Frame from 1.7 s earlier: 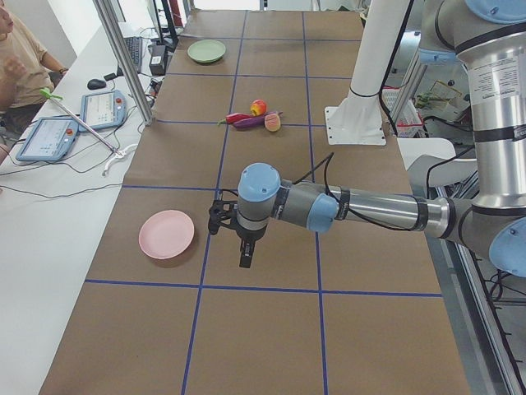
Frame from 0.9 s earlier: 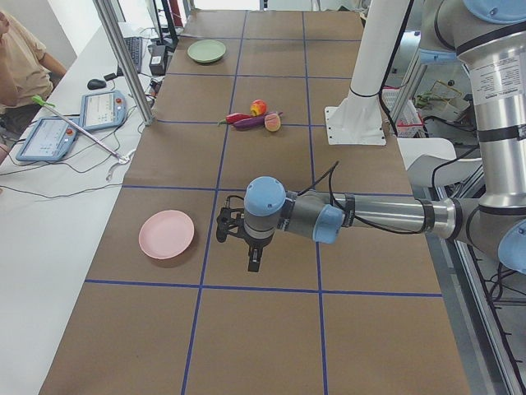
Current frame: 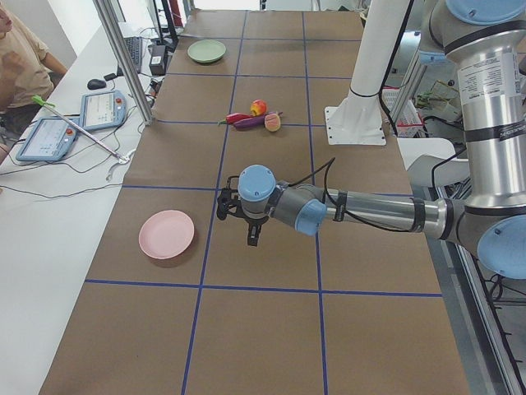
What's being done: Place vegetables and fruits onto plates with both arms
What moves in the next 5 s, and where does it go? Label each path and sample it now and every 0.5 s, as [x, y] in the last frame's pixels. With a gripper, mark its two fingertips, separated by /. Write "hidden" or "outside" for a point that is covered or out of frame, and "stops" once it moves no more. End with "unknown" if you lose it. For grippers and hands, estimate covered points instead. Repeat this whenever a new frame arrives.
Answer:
red-yellow round fruit: [258, 108] [258, 108] [258, 108] [258, 108] [258, 108] [258, 108] [258, 108] [258, 108] [252, 101] [240, 87] [228, 73]
robot's left gripper: [253, 239]/[258, 212] [250, 231]/[254, 205] [250, 231]/[254, 205] [249, 231]/[253, 205] [248, 231]/[253, 205] [248, 231]/[253, 205] [248, 231]/[253, 205] [248, 231]/[252, 205] [248, 230]/[252, 205] [248, 229]/[252, 203] [240, 206]/[243, 182]
robot's right gripper: [264, 10]/[262, 6] [263, 13]/[260, 9] [251, 30]/[252, 27] [247, 62]/[250, 58] [261, 93]/[264, 88] [265, 104]/[264, 97] [262, 107]/[262, 100] [259, 109]/[260, 102] [256, 110]/[258, 103] [251, 107]/[253, 100] [227, 77]/[231, 72]

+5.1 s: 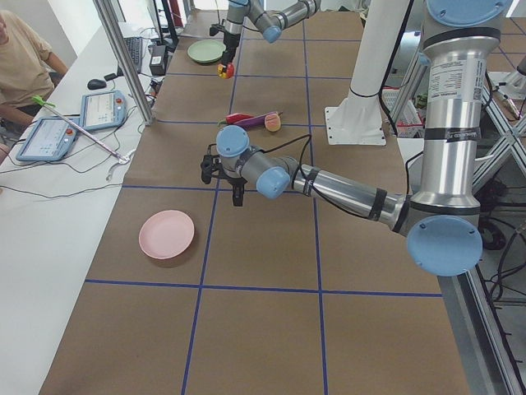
red-yellow round fruit: [226, 71] [222, 58] [217, 46] [215, 40] [218, 46] stops
purple eggplant: [255, 121] [255, 121] [255, 121] [255, 121] [255, 121] [248, 117] [241, 111] [215, 115] [190, 141] [179, 184] [167, 228]
robot's left gripper: [239, 202]/[241, 178] [240, 173]/[239, 153] [242, 147]/[239, 130] [244, 132]/[240, 117] [253, 125]/[250, 111] [257, 125]/[255, 115] [250, 119]/[249, 114] [216, 109]/[213, 103] [183, 151]/[181, 144] [164, 208]/[163, 200] [167, 236]/[167, 228]
robot's right gripper: [224, 73]/[229, 68] [207, 44]/[212, 38] [209, 39]/[214, 32] [213, 43]/[218, 35] [210, 43]/[215, 34] [210, 42]/[214, 34] [211, 42]/[216, 35] [216, 54]/[222, 48] [229, 75]/[236, 70] [235, 91]/[242, 86] [232, 102]/[240, 97]

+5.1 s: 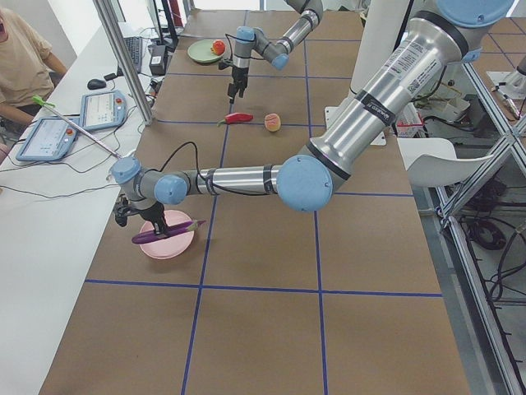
purple eggplant: [166, 233] [167, 242] [168, 246] stops
peach: [272, 123] [272, 123] [272, 123] [272, 123] [272, 123] [272, 123] [273, 122] [273, 122] [272, 120] [256, 104] [237, 82]
robot's left gripper: [168, 238]/[167, 230] [167, 245]/[167, 237] [166, 248]/[164, 229] [165, 247]/[164, 227] [164, 246]/[163, 226] [164, 244]/[162, 224] [165, 243]/[163, 223] [168, 242]/[165, 222] [170, 244]/[166, 223] [169, 240]/[165, 220] [174, 208]/[169, 189]
robot's right gripper: [232, 104]/[240, 98] [234, 109]/[243, 103] [254, 113]/[264, 107] [261, 113]/[274, 106] [262, 114]/[277, 109] [262, 119]/[278, 114] [267, 123]/[283, 118] [267, 124]/[283, 119] [265, 122]/[278, 118] [259, 114]/[272, 110] [236, 90]/[247, 85]

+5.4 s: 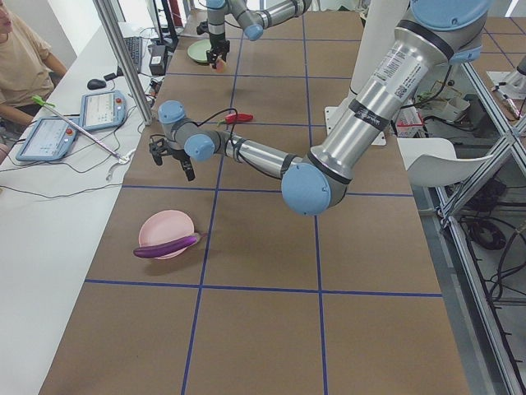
peach: [219, 63] [213, 57] [207, 51] [203, 47] stops
red chili pepper: [238, 118] [238, 118] [238, 118] [238, 118] [238, 118] [232, 118] [221, 116] [201, 152] [180, 188] [159, 225] [163, 224]
robot's left gripper: [192, 178]/[185, 161] [206, 150]/[199, 135] [224, 134]/[218, 120] [235, 121]/[231, 108] [234, 121]/[232, 109] [235, 120]/[234, 113] [218, 120]/[218, 115] [192, 160]/[193, 154] [159, 204]/[161, 198] [152, 222]/[155, 213] [172, 212]/[179, 192]
robot's right gripper: [214, 68]/[223, 61] [203, 52]/[209, 46] [200, 48]/[205, 40] [201, 47]/[207, 37] [205, 46]/[211, 37] [210, 42]/[215, 34] [218, 36]/[223, 28] [226, 31]/[232, 24] [231, 27]/[237, 20] [233, 27]/[239, 21] [241, 23]/[246, 17]

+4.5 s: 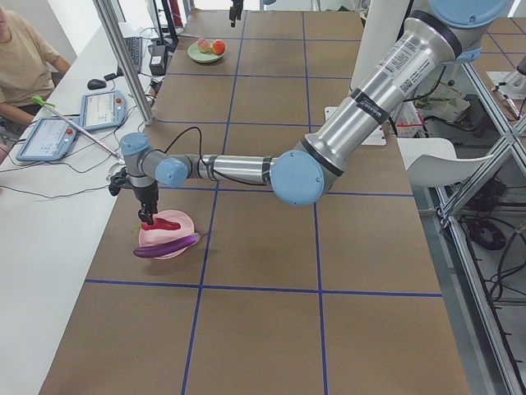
robot's left gripper: [152, 222]/[155, 213] [172, 212]/[179, 192] [208, 213]/[214, 191] [236, 218]/[241, 195] [253, 241]/[259, 217] [256, 246]/[260, 220] [246, 255]/[249, 229] [242, 259]/[245, 232] [237, 259]/[239, 231] [232, 255]/[234, 228] [236, 260]/[237, 232]
robot's right gripper: [233, 27]/[239, 21] [241, 23]/[246, 17] [254, 18]/[258, 12] [262, 11]/[264, 5] [268, 6]/outside [271, 6]/outside [268, 9]/[268, 3] [266, 10]/[265, 5] [265, 10]/[264, 4] stops

